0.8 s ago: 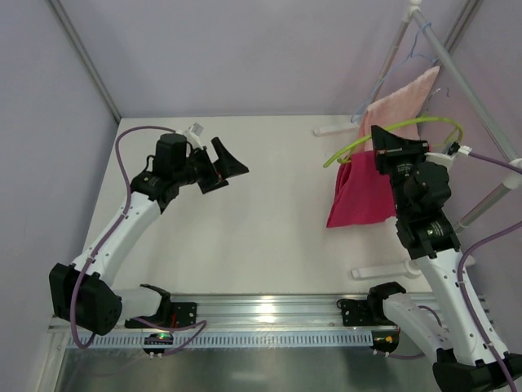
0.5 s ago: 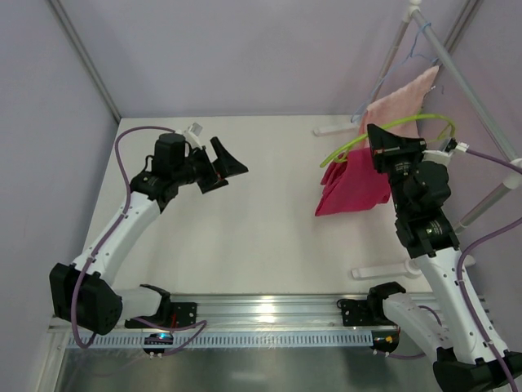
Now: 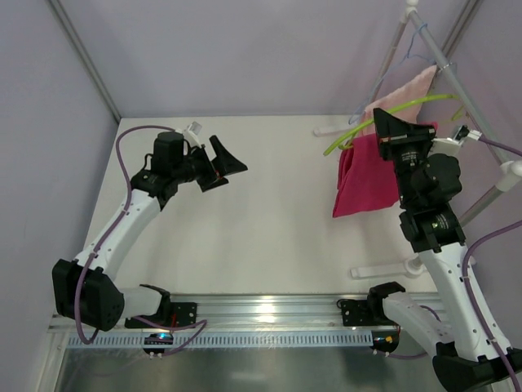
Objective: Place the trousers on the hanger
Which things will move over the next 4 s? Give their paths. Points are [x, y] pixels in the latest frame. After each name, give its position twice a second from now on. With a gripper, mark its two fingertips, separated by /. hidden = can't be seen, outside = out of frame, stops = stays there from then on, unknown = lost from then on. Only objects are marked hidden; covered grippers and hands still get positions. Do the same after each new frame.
lime green hanger: [401, 118] [410, 124] [416, 139] [417, 150] [429, 165] [434, 166] stops
magenta trousers: [375, 171] [377, 171] [378, 185] [390, 191] [407, 204] [417, 200] [423, 196] [425, 191] [427, 188]
robot's left gripper: [229, 180]/[246, 167] [227, 179]/[244, 166] [227, 179]/[244, 166] [224, 178]/[241, 165] [211, 169]/[230, 160] [190, 176]/[213, 173] [194, 177]/[216, 175] [194, 198]/[216, 196] [196, 201]/[218, 200]
robot's right gripper: [379, 109]/[379, 110] [393, 111]/[393, 112] [398, 121]/[397, 121] [398, 121]/[395, 142] [373, 161]/[390, 177] [341, 182]/[363, 184] [290, 177]/[314, 173] [250, 196]/[277, 191] [239, 199]/[266, 194]

